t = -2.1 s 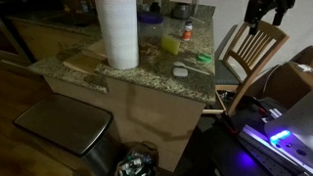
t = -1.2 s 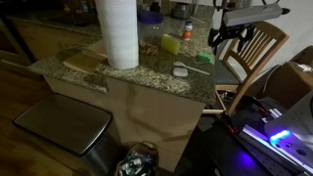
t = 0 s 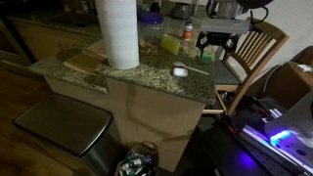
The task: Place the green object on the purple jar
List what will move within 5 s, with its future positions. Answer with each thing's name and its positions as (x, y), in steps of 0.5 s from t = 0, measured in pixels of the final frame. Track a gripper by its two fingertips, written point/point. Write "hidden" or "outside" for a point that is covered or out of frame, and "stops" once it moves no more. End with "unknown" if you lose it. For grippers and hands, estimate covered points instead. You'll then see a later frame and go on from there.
gripper: (223, 58)/(202, 56) (219, 58)/(201, 52) (231, 55)/(216, 48) (234, 54)/(220, 47) (231, 48)/(217, 39) (227, 55)/(213, 47) (223, 56)/(209, 48) (222, 57)/(207, 49) (223, 57)/(208, 49) (226, 59)/(209, 53) (218, 58)/(203, 50)

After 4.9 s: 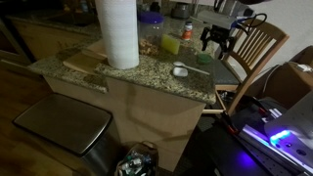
gripper: (219, 58)/(204, 51) (218, 58)/(203, 50) (215, 55)/(202, 46) (216, 56)/(203, 47) (217, 57)/(205, 49) (219, 60)/(207, 52) (208, 60)/(200, 50) (205, 57)/(201, 51) (206, 56)/(204, 53) (212, 61)/(205, 52) (214, 62)/(206, 52)

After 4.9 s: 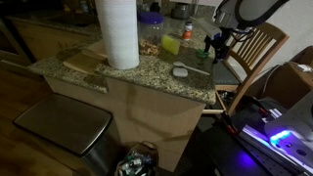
green plastic lid: (202, 53) (203, 53) (203, 53) (202, 53) (202, 53) (202, 54) (204, 50) (212, 30) (209, 22) (186, 10) (179, 7)
gripper: (214, 62)/(206, 52) (213, 57)/(205, 48) (209, 58)/(203, 48) (205, 57)/(201, 46) (207, 58)/(203, 48) (207, 58)/(203, 50) (209, 54)/(204, 46) (222, 24)/(215, 18) (215, 25)/(208, 18) (193, 13)/(185, 5) (189, 12)/(182, 4)

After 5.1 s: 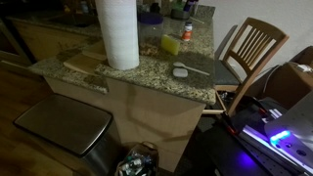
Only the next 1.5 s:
green plastic lid: (179, 6) (156, 2) (152, 6) (148, 10)
gripper: (186, 10)/(179, 1) (163, 6)/outside (161, 11)/(158, 3) (153, 16)/(151, 9)

